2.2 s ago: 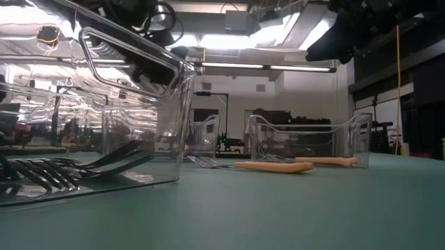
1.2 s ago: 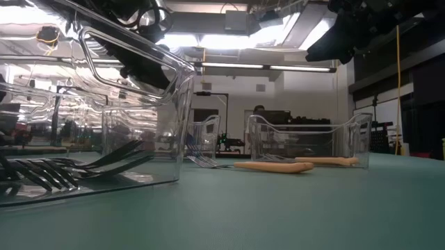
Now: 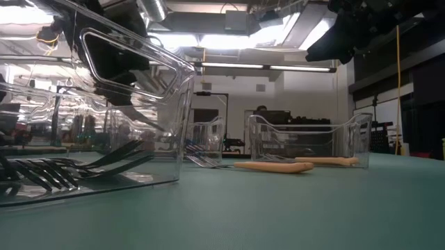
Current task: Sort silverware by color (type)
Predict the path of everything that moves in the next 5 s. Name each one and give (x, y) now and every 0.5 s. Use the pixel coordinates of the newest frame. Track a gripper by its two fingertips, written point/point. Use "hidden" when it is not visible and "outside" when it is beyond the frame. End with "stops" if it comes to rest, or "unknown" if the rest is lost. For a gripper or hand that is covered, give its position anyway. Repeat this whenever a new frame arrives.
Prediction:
fork with wooden handle: (256, 165) (256, 165) (256, 165) (256, 165) (256, 165) (256, 165) (256, 165) (256, 165) (256, 165) (256, 165) (250, 149)
blue metal fork: (172, 144) (172, 149) (172, 155) stops
robot's left gripper: (135, 120)/(135, 120) (132, 121)/(133, 121) (134, 119)/(136, 120) (158, 90)/(160, 89) (162, 80)/(163, 78) (161, 68)/(161, 65) (159, 62)/(158, 59) (159, 62)/(158, 59) (159, 62)/(158, 59) (159, 63)/(158, 60) (165, 45)/(164, 40)
robot's right gripper: (308, 53)/(306, 59) (308, 53)/(306, 59) (306, 55)/(305, 62) (268, 32)/(269, 42) (223, 58)/(226, 65) (219, 113)/(223, 116) (229, 150)/(234, 150) (239, 158)/(244, 157) (242, 160)/(247, 160) (247, 174)/(252, 173) (249, 175)/(250, 175)

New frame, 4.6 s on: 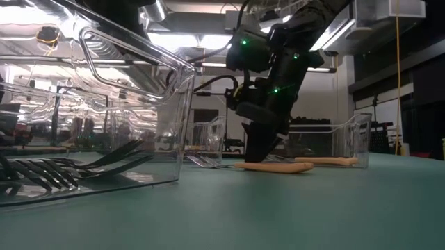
fork with wooden handle: (256, 165) (248, 145) (241, 126) (247, 95) (263, 57) (278, 19) (303, 50) (309, 98) (314, 118) (319, 139) (322, 151)
robot's left gripper: (159, 63)/(158, 60) (163, 33)/(162, 28) (140, 7)/(138, 1) (125, 40)/(123, 35) (114, 39)/(111, 35) (111, 73)/(110, 70) (106, 87)/(105, 84) (111, 79)/(110, 77) (115, 57)/(113, 55) stops
robot's right gripper: (247, 174)/(251, 173) (249, 175)/(249, 175) (234, 146)/(234, 146) (215, 87)/(215, 87) (229, 44)/(229, 45) (268, 21)/(268, 22) (297, 48)/(296, 48) (298, 99)/(298, 99) (297, 119)/(297, 119) (306, 141)/(306, 141) (311, 152)/(311, 152)

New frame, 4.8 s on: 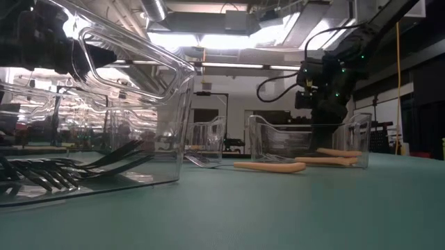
fork with wooden handle: (322, 151) (322, 151) (321, 153) (316, 160) stops
robot's right gripper: (310, 150)/(310, 150) (310, 152)/(310, 152) (311, 152)/(311, 152) (311, 153)/(311, 152) (301, 132)/(301, 133) (275, 81)/(275, 83) (253, 47)/(252, 52) (235, 81)/(235, 84) (235, 142)/(234, 142) (236, 171)/(236, 169) (236, 174)/(235, 172)

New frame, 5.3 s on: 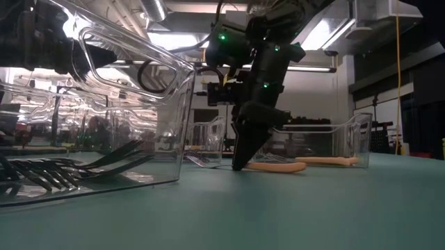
fork with wooden handle: (249, 166) (248, 165) (249, 154) (256, 123) (272, 73) (293, 69) (304, 103) (311, 138) (315, 148) (315, 150) (314, 154)
robot's right gripper: (236, 174)/(235, 172) (235, 173)/(235, 172) (234, 163)/(234, 163) (239, 127)/(239, 127) (254, 73)/(254, 74) (284, 63)/(284, 63) (300, 99)/(300, 99) (302, 136)/(302, 136) (305, 148)/(305, 148) stops

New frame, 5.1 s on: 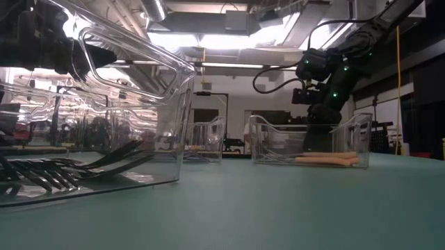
robot's right gripper: (304, 150)/(304, 150) (305, 151)/(305, 151) (282, 127)/(282, 127) (253, 75)/(253, 75) outside outside outside (382, 24)/(382, 24) (379, 38)/(379, 38) (360, 53)/(359, 53) (352, 67)/(351, 67)

